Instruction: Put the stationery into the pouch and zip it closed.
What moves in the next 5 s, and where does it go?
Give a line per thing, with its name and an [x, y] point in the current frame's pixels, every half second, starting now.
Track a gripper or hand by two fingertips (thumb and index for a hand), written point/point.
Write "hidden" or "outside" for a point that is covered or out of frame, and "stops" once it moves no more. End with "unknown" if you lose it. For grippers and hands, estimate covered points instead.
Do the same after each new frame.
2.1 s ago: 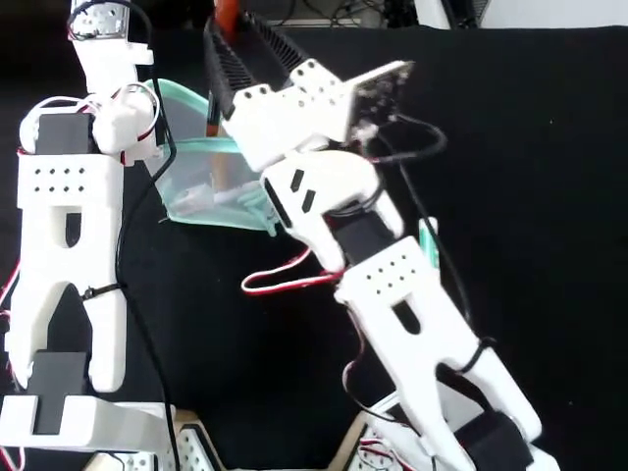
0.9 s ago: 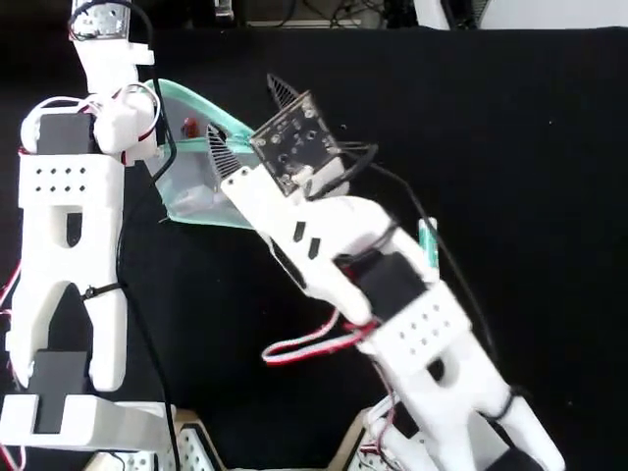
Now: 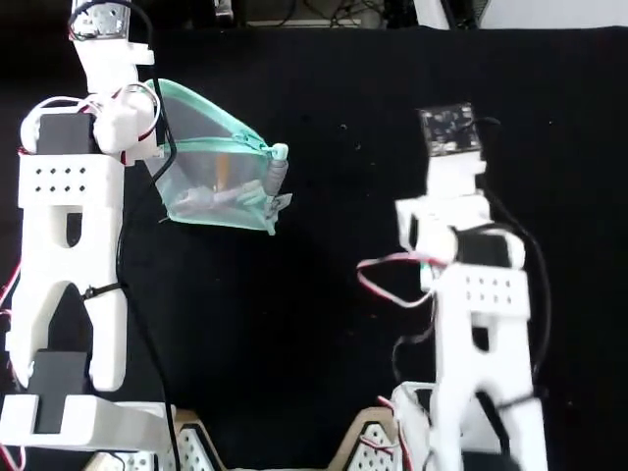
green and white glue stick: [432, 252] [432, 252] [432, 251] [409, 268] [390, 276] [384, 271] [384, 265] hidden [221, 88] [217, 80] [225, 86]
right gripper: [417, 209]/[459, 202] [417, 240]/[451, 236] [422, 240]/[442, 237] [394, 255]/[414, 249] [370, 257]/[390, 248] [366, 255]/[385, 246] [364, 246]/[384, 237] [291, 165]/[318, 146] [199, 87]/[229, 63] [187, 58]/[219, 42] [203, 61]/[236, 51]

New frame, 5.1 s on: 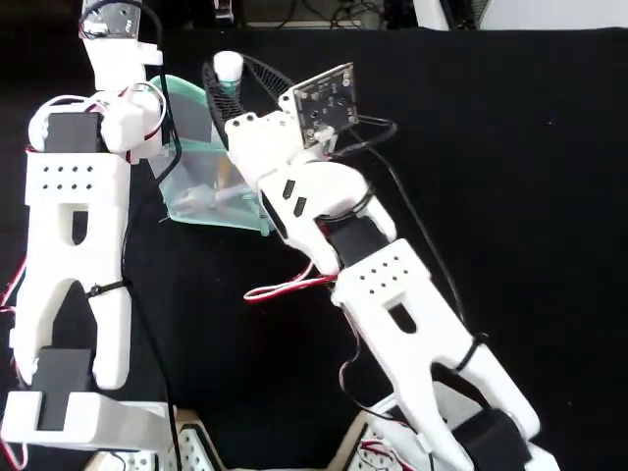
teal mesh zipper pouch: [212, 160] [212, 159] [212, 159] [213, 157] [213, 157] [213, 157] [212, 157] [209, 170] [206, 176] [203, 174] [203, 168]
red pen: [190, 179] [190, 179] [190, 179] [190, 179] [190, 179] [190, 179] [190, 179] [185, 186] [180, 189] [175, 186] [176, 183]
green and white glue stick: [228, 87] [224, 126] [211, 136] [196, 155] [196, 155] [196, 155] [196, 156] [190, 168] [184, 179] [180, 189] [180, 185]
left gripper: [153, 145]/[160, 147] [154, 144]/[161, 146] [154, 144]/[161, 146] [152, 144]/[159, 146] [152, 144]/[159, 146] [152, 144]/[159, 146] [152, 144]/[159, 146] [142, 163]/[151, 165] [113, 172]/[135, 166] [72, 173]/[115, 153] [74, 171]/[128, 155]
right gripper: [207, 63]/[240, 54] [205, 118]/[231, 100] [227, 161]/[268, 118] [273, 197]/[320, 149] [269, 183]/[312, 149] [275, 165]/[299, 144] [268, 174]/[285, 160] [268, 157]/[285, 144] [269, 142]/[287, 129] [270, 134]/[288, 120] [271, 130]/[289, 115]

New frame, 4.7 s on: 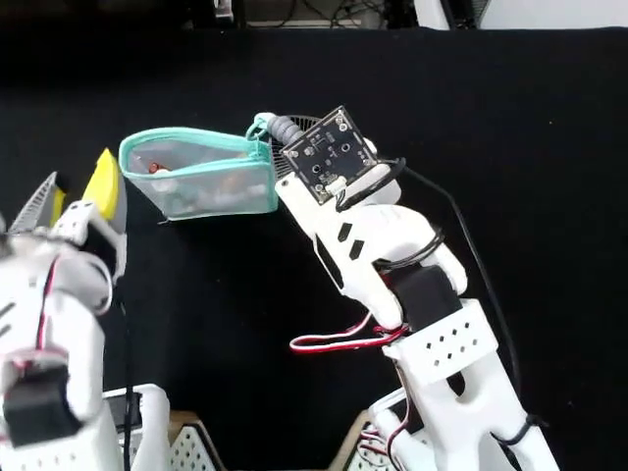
teal mesh zipper pouch: [202, 174] [204, 164] [204, 156] [205, 156] [237, 164] [245, 167] [256, 160] [255, 160] [254, 160] [255, 151] [255, 140]
red pen: [173, 184] [178, 182] [182, 175] [193, 156] [234, 162] [243, 165] [247, 160] [247, 160] [246, 160] [249, 152] [252, 143]
green and white glue stick: [179, 192] [180, 180] [182, 169] [191, 164] [230, 171] [235, 171] [237, 159] [235, 159] [234, 159] [238, 152] [244, 143]
orange pen: [227, 186] [230, 182] [233, 178] hidden hidden hidden [263, 209] [263, 209] [263, 209] [263, 209] hidden
white marker: [231, 198] [231, 195] [232, 192] hidden [242, 198] [248, 203] [250, 211] [249, 211] [249, 211] [249, 211] hidden
left gripper: [56, 173]/[107, 148] [86, 169]/[142, 160] [108, 165]/[167, 165] [101, 161]/[155, 148] [118, 167]/[172, 165] [180, 210]/[237, 222] [193, 203]/[260, 211] [203, 197]/[265, 205] [219, 203]/[280, 215] [219, 197]/[276, 209] [193, 181]/[244, 186]
right gripper: [271, 131]/[289, 116] [271, 129]/[289, 115] [262, 140]/[280, 125] [233, 182]/[251, 162] [261, 141]/[279, 125] [266, 132]/[283, 117] [275, 113]/[290, 100] stops

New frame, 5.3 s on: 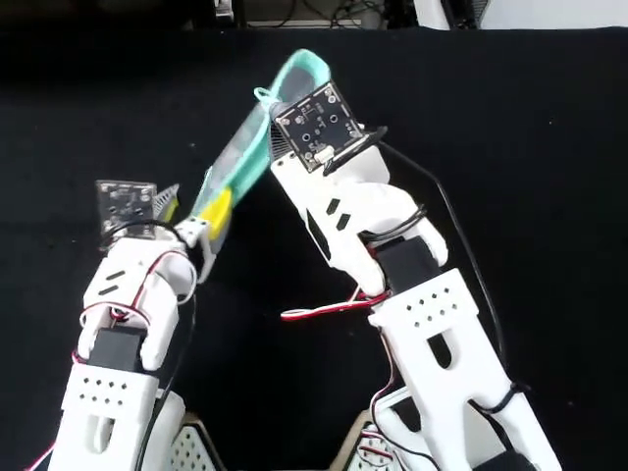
teal mesh zipper pouch: [256, 143] [254, 143] [251, 140] [243, 132] [227, 155] [220, 160] [206, 167] [208, 177] [207, 177] [197, 194] [195, 216]
red pen: [252, 146] [250, 145] [248, 143] [243, 138] [227, 164] [220, 170] [207, 178] [210, 187] [207, 189] [199, 209] [199, 234]
green and white glue stick: [245, 147] [238, 150] [239, 149] [234, 141] [221, 157] [215, 162] [199, 173] [204, 183] [204, 183] [197, 195] [199, 209]
left gripper: [179, 184]/[230, 187] [213, 197]/[276, 212] [210, 180]/[256, 189] [215, 178]/[225, 184] [198, 196]/[208, 199] [191, 199]/[206, 203] [180, 199]/[217, 206] [190, 195]/[225, 212] [186, 189]/[216, 206] [179, 192]/[195, 197] [171, 194]/[188, 195]
right gripper: [271, 115]/[286, 102] [271, 115]/[286, 102] [261, 121]/[277, 108] [258, 124]/[274, 110] [259, 122]/[275, 109] [253, 127]/[268, 114] [225, 154]/[240, 139] [212, 174]/[227, 158] [209, 177]/[225, 160] [220, 166]/[235, 148] [239, 150]/[253, 133]

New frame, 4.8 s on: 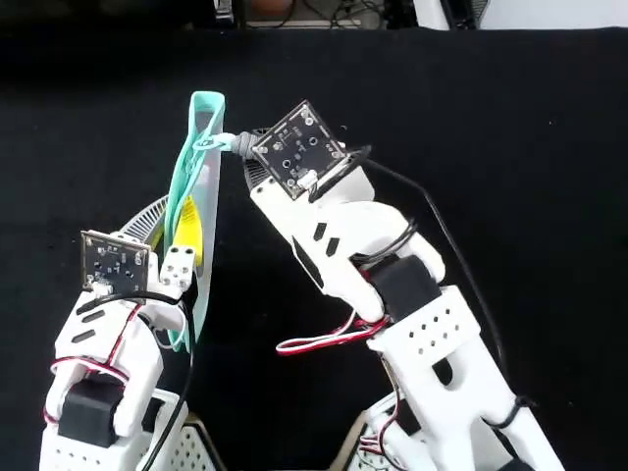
teal mesh zipper pouch: [195, 216] [194, 216] [194, 216] [209, 220] [208, 220] [218, 220] [217, 216] [218, 216] [218, 224] [205, 229] [198, 230]
red pen: [199, 234] [198, 234] [198, 234] [209, 237] [208, 237] [215, 237] [214, 235] [215, 235] [217, 242] [207, 248] [201, 250]
green and white glue stick: [199, 209] [198, 209] [198, 209] [214, 215] [213, 215] [220, 215] [219, 212] [220, 212] [217, 218] [211, 225] [206, 228]
left gripper: [172, 194]/[188, 195] [171, 194]/[188, 195] [170, 195]/[187, 195] [199, 202]/[216, 206] [197, 202]/[215, 203] [211, 204]/[227, 212] [212, 202]/[227, 208] [214, 201]/[229, 206] [202, 222]/[231, 232] [183, 205]/[210, 213] [171, 201]/[195, 207]
right gripper: [241, 147]/[255, 131] [237, 155]/[250, 136] [215, 179]/[244, 148] [225, 184]/[259, 143] [226, 166]/[240, 148] [260, 139]/[276, 122] [259, 129]/[275, 111] [263, 126]/[279, 108] [238, 154]/[252, 135] [220, 171]/[234, 153] [208, 184]/[222, 167]

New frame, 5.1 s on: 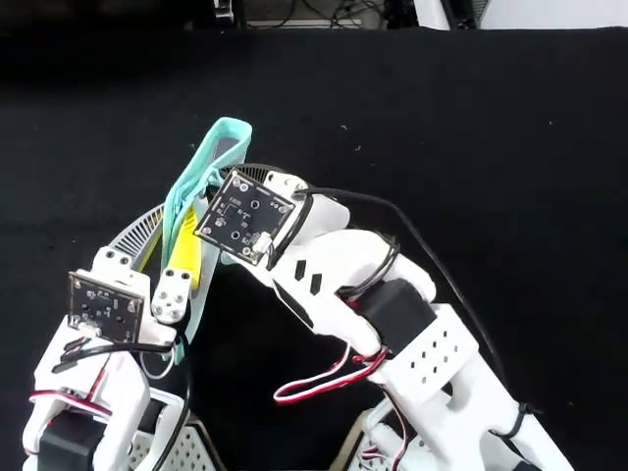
teal mesh zipper pouch: [197, 230] [203, 227] [208, 216] [229, 196] [250, 177] [250, 177] [250, 177] [250, 177] [257, 187] [268, 203] [275, 213]
red pen: [200, 250] [204, 246] [208, 235] [227, 222] [246, 209] [246, 209] [246, 209] [246, 209] [242, 217] [236, 230] [232, 238]
green and white glue stick: [205, 228] [207, 220] [212, 212] [236, 196] [261, 180] [261, 180] [261, 180] [261, 180] [261, 193] [261, 215] [261, 229]
orange pen: hidden hidden hidden hidden [234, 170] [234, 170] [234, 170] [234, 170] [242, 178] [254, 191] [261, 199]
white marker: hidden hidden hidden hidden [224, 182] [224, 182] [224, 182] [224, 182] [230, 187] [240, 197] [246, 202]
left gripper: [170, 202]/[192, 207] [178, 200]/[196, 205] [188, 198]/[203, 204] [168, 192]/[189, 194] [148, 185]/[175, 184] [163, 194]/[186, 192] [169, 197]/[190, 195] [169, 197]/[190, 195] [155, 190]/[178, 188] [132, 179]/[158, 175] [118, 172]/[146, 167]
right gripper: [207, 186]/[221, 169] [222, 162]/[237, 143] [238, 150]/[262, 121] [313, 145]/[346, 120] [388, 140]/[431, 120] [395, 137]/[435, 125] [392, 129]/[423, 122] [378, 127]/[398, 122] [368, 116]/[383, 110] [361, 97]/[376, 90] [356, 86]/[372, 78]
human hand: outside outside outside outside outside [432, 469]/[405, 459] [428, 469]/[402, 457] [418, 469]/[394, 448] outside outside outside

